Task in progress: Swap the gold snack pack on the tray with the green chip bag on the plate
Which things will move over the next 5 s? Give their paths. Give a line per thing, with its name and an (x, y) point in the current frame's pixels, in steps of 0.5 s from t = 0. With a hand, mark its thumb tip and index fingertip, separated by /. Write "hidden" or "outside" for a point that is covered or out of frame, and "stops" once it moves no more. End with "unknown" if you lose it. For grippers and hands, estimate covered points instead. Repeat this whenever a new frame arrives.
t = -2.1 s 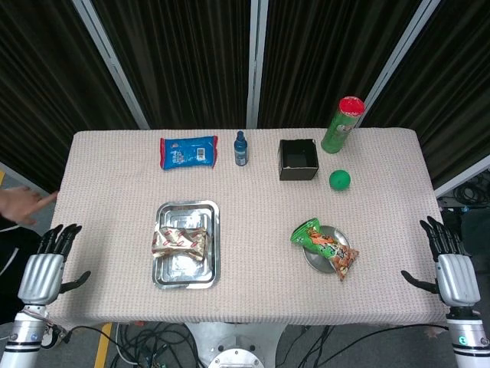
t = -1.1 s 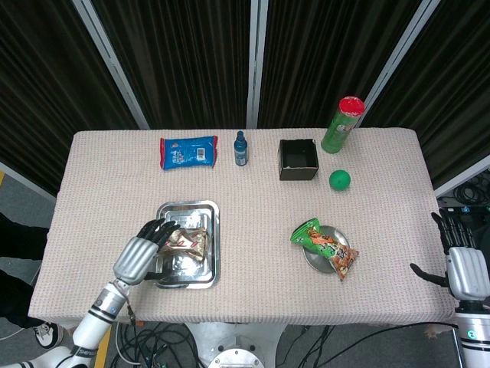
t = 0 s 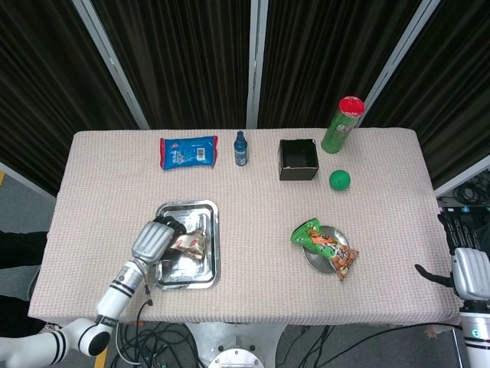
gold snack pack: (181, 243) (207, 226) (250, 212) (253, 208) stops
green chip bag: (325, 247) (325, 247) (325, 247) (325, 247) (325, 247) (325, 247) (323, 247) (305, 248) (262, 254) (255, 269) (255, 270)
left robot hand: (176, 250)/(185, 231) (199, 236)/(210, 215) (245, 220)/(253, 202) (240, 215)/(257, 180) (170, 226)/(177, 187) (112, 256)/(108, 213) (91, 272)/(81, 228) (81, 276)/(69, 232) (78, 281)/(65, 238) stops
right robot hand: (415, 265)/(438, 215) (416, 266)/(439, 215) (410, 267)/(431, 216) (406, 267)/(425, 216) (365, 272)/(376, 220) (334, 267)/(341, 220) (322, 259)/(323, 227) (309, 256)/(304, 234) (267, 260)/(254, 232) (260, 261)/(242, 212) (257, 231)/(248, 180)

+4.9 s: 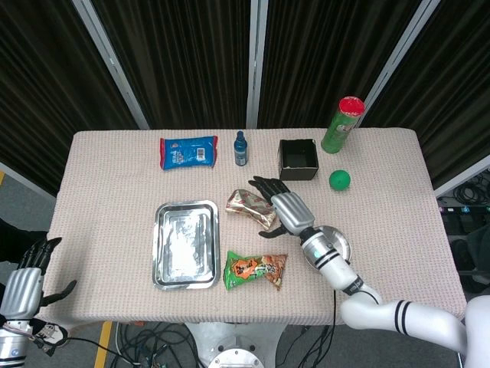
gold snack pack: (253, 208) (253, 208) (253, 202) (285, 202) (324, 232) (328, 247) stops
green chip bag: (255, 270) (255, 270) (255, 270) (255, 270) (255, 270) (255, 270) (255, 270) (255, 270) (255, 270) (251, 265) (226, 252)
left robot hand: (76, 281)/(61, 238) (75, 281)/(62, 240) (73, 281)/(59, 241) (79, 279)/(67, 238) (89, 278)/(79, 238) (92, 279)/(83, 237) (155, 284)/(162, 240) (226, 291)/(245, 247) (244, 287)/(262, 250) (247, 274)/(255, 254) (222, 259)/(230, 235)
right robot hand: (259, 233)/(249, 181) (250, 222)/(247, 178) (255, 214)/(253, 189) (290, 216)/(285, 189) (328, 245)/(322, 221) (323, 257)/(317, 208) (369, 233)/(386, 176) (426, 223)/(464, 166) (430, 226)/(467, 169) (432, 226)/(469, 170) (428, 224)/(465, 168)

